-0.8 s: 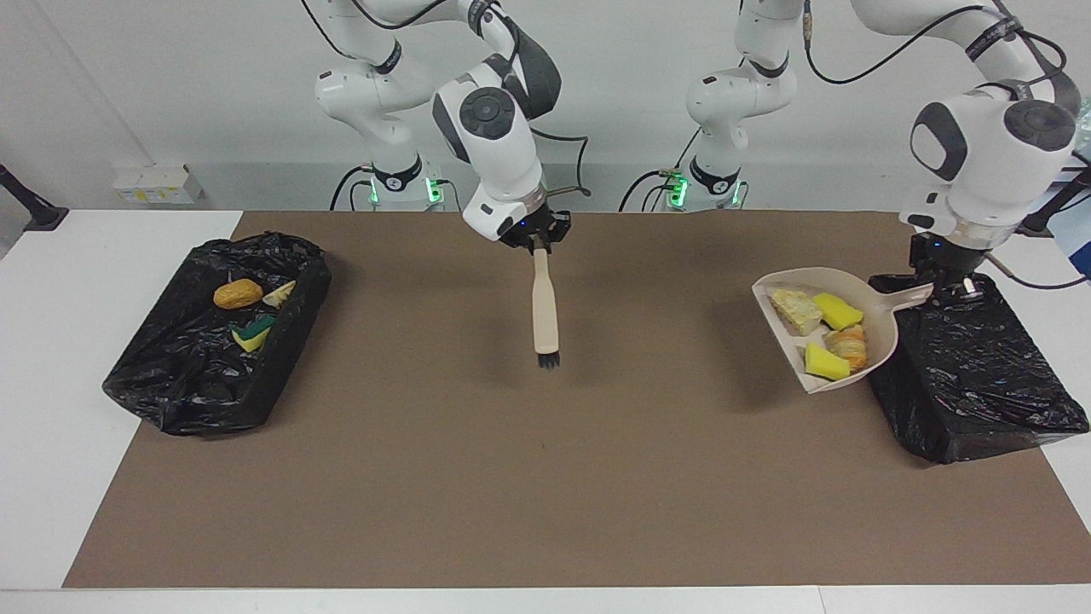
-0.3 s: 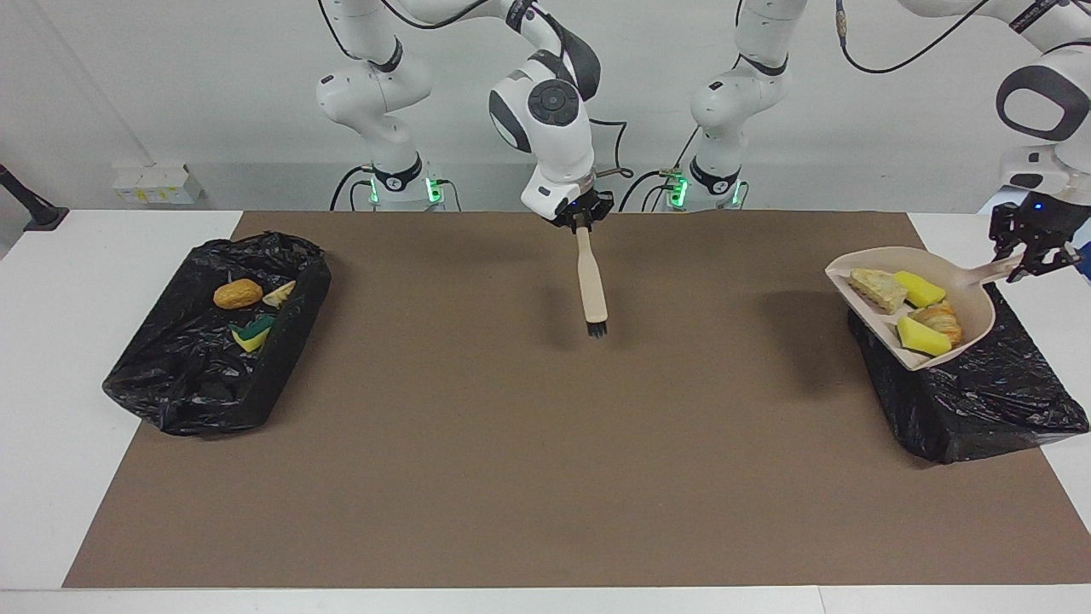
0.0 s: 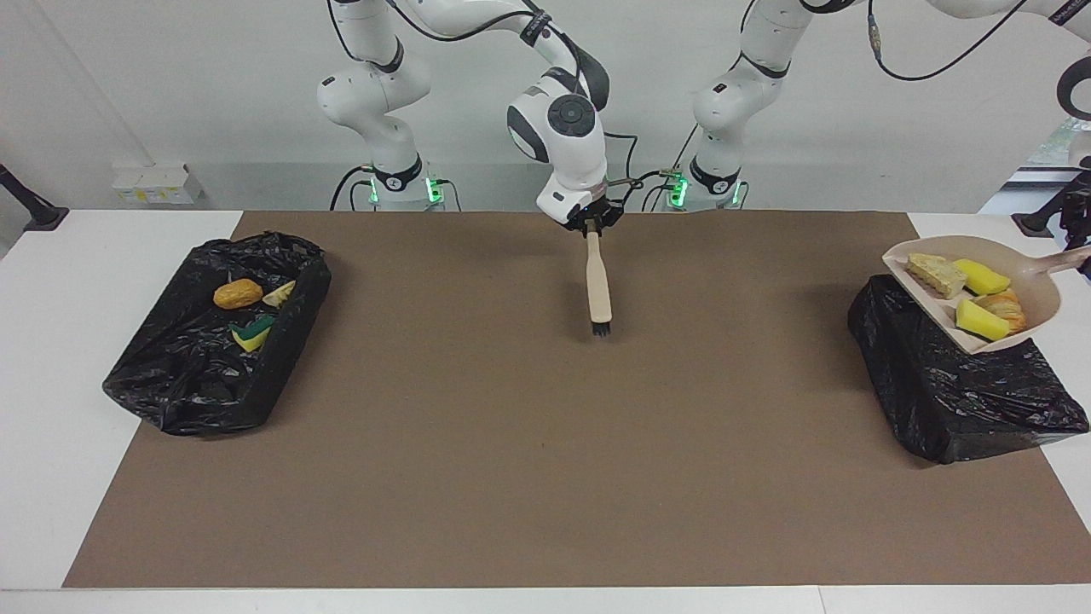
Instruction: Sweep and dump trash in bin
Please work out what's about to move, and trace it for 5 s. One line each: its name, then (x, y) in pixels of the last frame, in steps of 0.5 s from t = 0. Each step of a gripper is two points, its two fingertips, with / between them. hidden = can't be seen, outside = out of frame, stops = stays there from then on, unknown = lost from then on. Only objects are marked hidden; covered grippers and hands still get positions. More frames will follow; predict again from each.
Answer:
beige hand brush: (598, 281) (602, 273) (601, 273) (599, 270) (595, 264) (592, 263) (590, 263) (588, 264) (584, 263) stops
beige dustpan: (979, 290) (1018, 301) (1029, 323) (1039, 323) (1046, 294) (1031, 287) (959, 299) (856, 340) (758, 369) (677, 388) (618, 396)
yellow-green sponge: (982, 276) (1024, 285) (1020, 306) (973, 309) (938, 301) stops
yellow-green sponge: (982, 319) (1015, 334) (972, 371) (948, 388) stops
wedge of bread: (936, 273) (977, 287) (971, 312) (941, 326) (922, 328) (922, 327) hidden (922, 327) stops
croissant piece: (1002, 307) (1043, 320) (1018, 347) (978, 360) (951, 365) stops
robot's left gripper: (1071, 255)/(1087, 267) outside outside outside outside outside (1072, 226)/(1087, 241) (940, 273)/(955, 286) (792, 293)/(809, 301) (695, 313)/(711, 318) (620, 319)/(637, 321)
robot's right gripper: (586, 236)/(599, 235) (589, 232)/(600, 231) (589, 231)/(601, 230) (590, 231)/(601, 231) (586, 224)/(597, 224) (583, 224)/(594, 223) (581, 225)/(592, 224) (580, 227)/(591, 226) (578, 227)/(592, 226) (575, 227)/(591, 226) (560, 214)/(580, 213)

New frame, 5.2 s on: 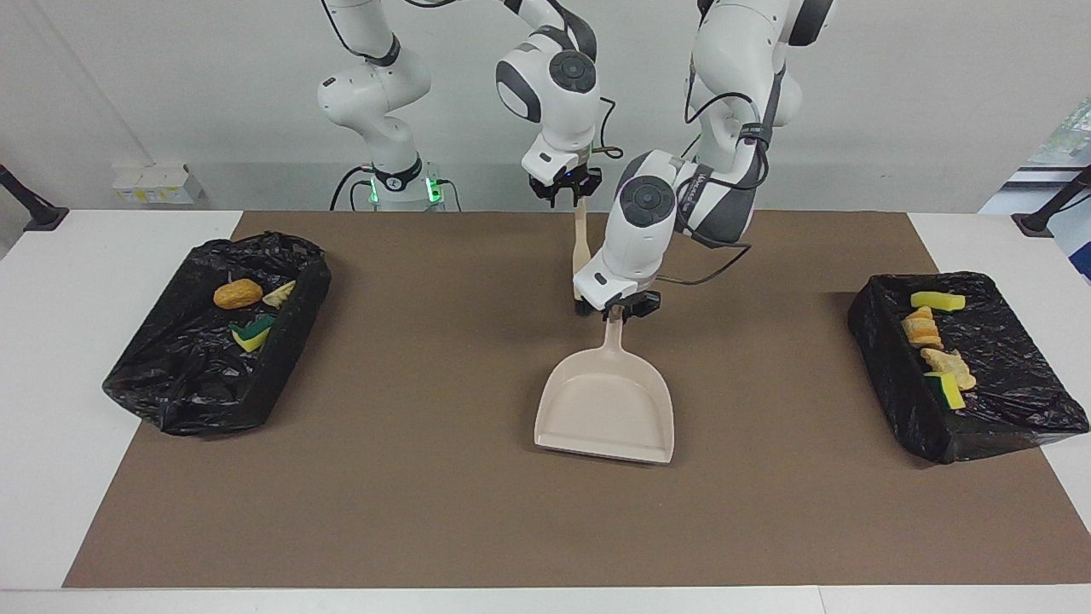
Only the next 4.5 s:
robot's left gripper: (607, 319)/(623, 321) (593, 325)/(609, 327) (588, 337)/(604, 338) (579, 336)/(618, 338) (625, 327)/(673, 325) (713, 342)/(761, 339) (774, 305)/(823, 307) (812, 231)/(864, 235) (854, 199)/(914, 204) (864, 212)/(926, 218)
robot's right gripper: (554, 207)/(575, 205) (525, 186)/(556, 184) (464, 164)/(500, 160) (365, 167)/(407, 166) (280, 169)/(333, 171) (239, 211)/(296, 216) (243, 252)/(303, 257) (267, 254)/(327, 259) (287, 252)/(348, 256) (277, 251)/(337, 256)

